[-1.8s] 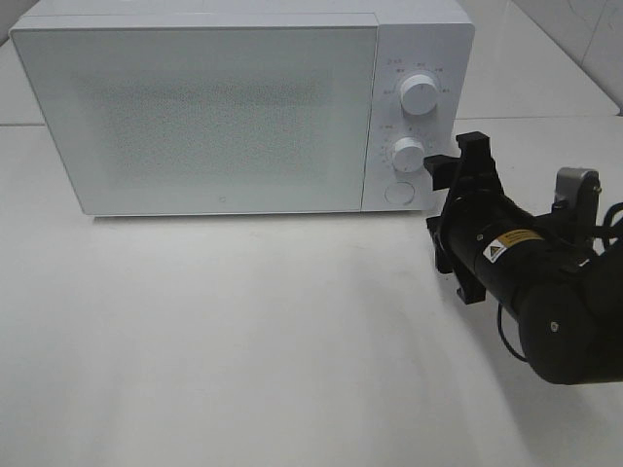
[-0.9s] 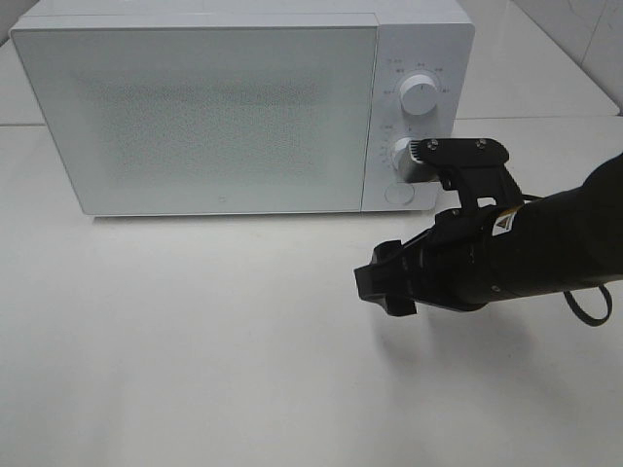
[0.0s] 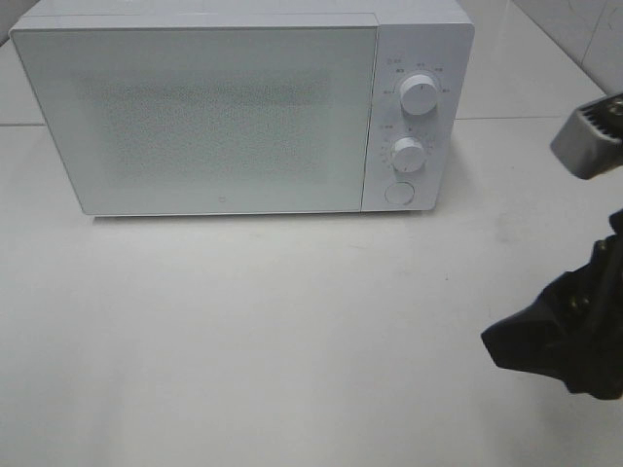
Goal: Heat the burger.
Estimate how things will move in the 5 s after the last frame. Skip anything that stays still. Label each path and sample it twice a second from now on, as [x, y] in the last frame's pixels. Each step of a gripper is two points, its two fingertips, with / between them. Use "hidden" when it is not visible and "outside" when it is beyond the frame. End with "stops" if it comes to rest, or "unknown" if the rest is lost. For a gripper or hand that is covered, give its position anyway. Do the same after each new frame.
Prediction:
black robot gripper: [555, 297]/[568, 294] outside outside outside outside outside outside [596, 117]/[605, 117] [563, 126]/[572, 126] [509, 141]/[517, 141] [450, 166]/[457, 166]

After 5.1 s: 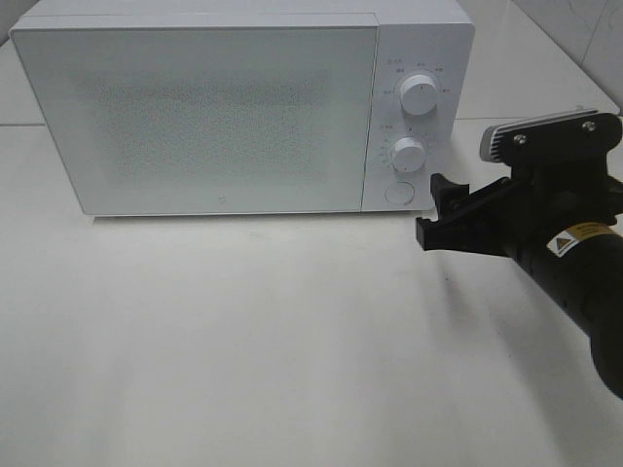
black robot gripper: [434, 178]/[441, 178] [398, 198]/[404, 198] [397, 187]/[404, 189] [419, 185]/[421, 192] [430, 204]/[431, 212] [407, 218]/[408, 225] [399, 207]/[399, 215] [400, 193]/[400, 201] [400, 187]/[400, 195] [396, 190]/[396, 198] [394, 189]/[394, 197]

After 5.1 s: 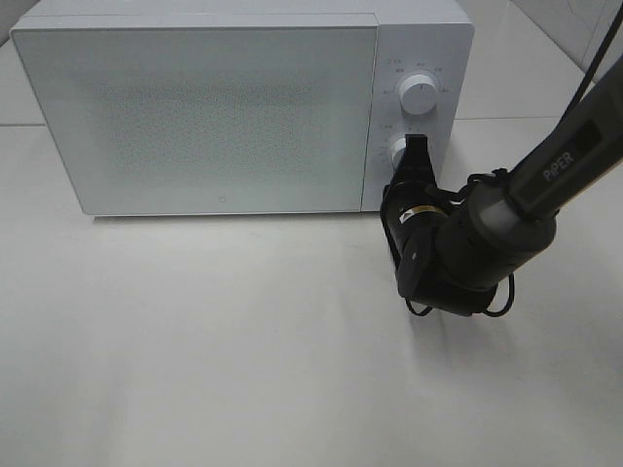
white microwave door: [202, 121] [179, 164] [156, 191] [139, 205] stops
black robot gripper: [393, 189]/[393, 197] [393, 187]/[393, 195] [394, 186]/[394, 194] [396, 188]/[396, 195] [403, 197]/[405, 205] [411, 207]/[414, 214] [394, 255]/[396, 263] [426, 337]/[431, 343] [433, 305]/[437, 311] [439, 274]/[443, 279] [446, 242]/[449, 246]

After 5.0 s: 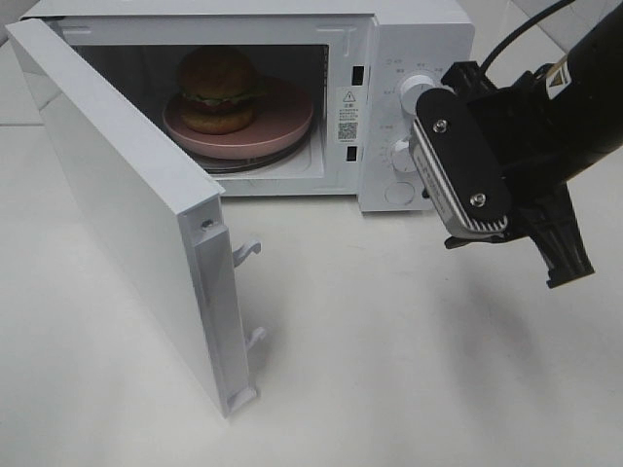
black robot gripper: [446, 242]/[449, 246] [432, 254]/[434, 258] [376, 224]/[378, 229] [336, 206]/[338, 210] [303, 192]/[304, 197] [272, 178]/[275, 186] [252, 161]/[261, 184] [243, 148]/[254, 179] [236, 144]/[245, 173] [232, 146]/[238, 169] [232, 150]/[236, 166]

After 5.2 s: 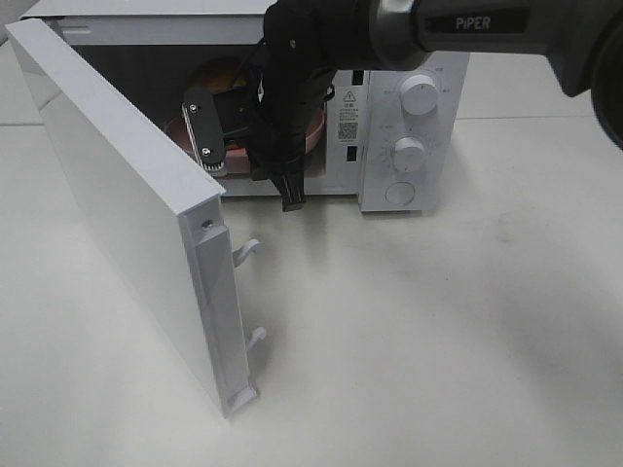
pink plate: [244, 131] [237, 134] [238, 142] [254, 157] [277, 169] [309, 184] [346, 201] [382, 217] [459, 229] [561, 238] [621, 243]
burger: [227, 101] [218, 103] [217, 110] [231, 119] [255, 127] [287, 138] [323, 148] [360, 158] [441, 169] [551, 183] [617, 191]
black robot gripper: [232, 152]/[235, 164] [241, 159]/[244, 171] [253, 174]/[257, 187] [274, 194]/[278, 208] [300, 211]/[304, 226] [340, 232]/[345, 249] [380, 257]/[386, 277] [420, 283]/[427, 306] outside outside outside

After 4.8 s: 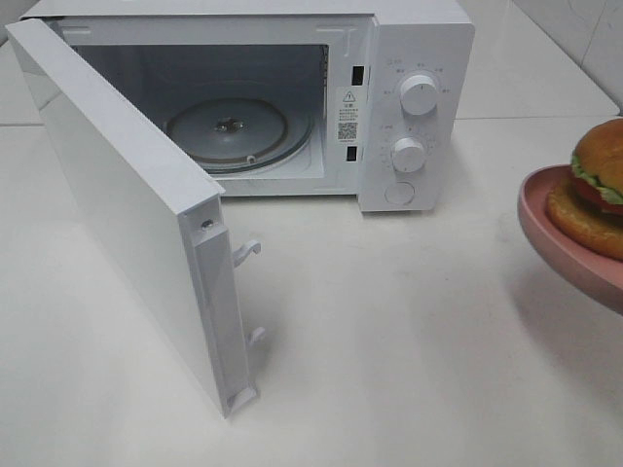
pink plate: [621, 243] hidden hidden hidden hidden hidden hidden [621, 341] stops
black robot gripper: outside outside outside [621, 336]/[621, 355] [621, 350]/[621, 368] [620, 357]/[616, 374] [616, 345]/[598, 375] [621, 336]/[593, 365] [621, 317]/[601, 345] [621, 306]/[606, 334] outside

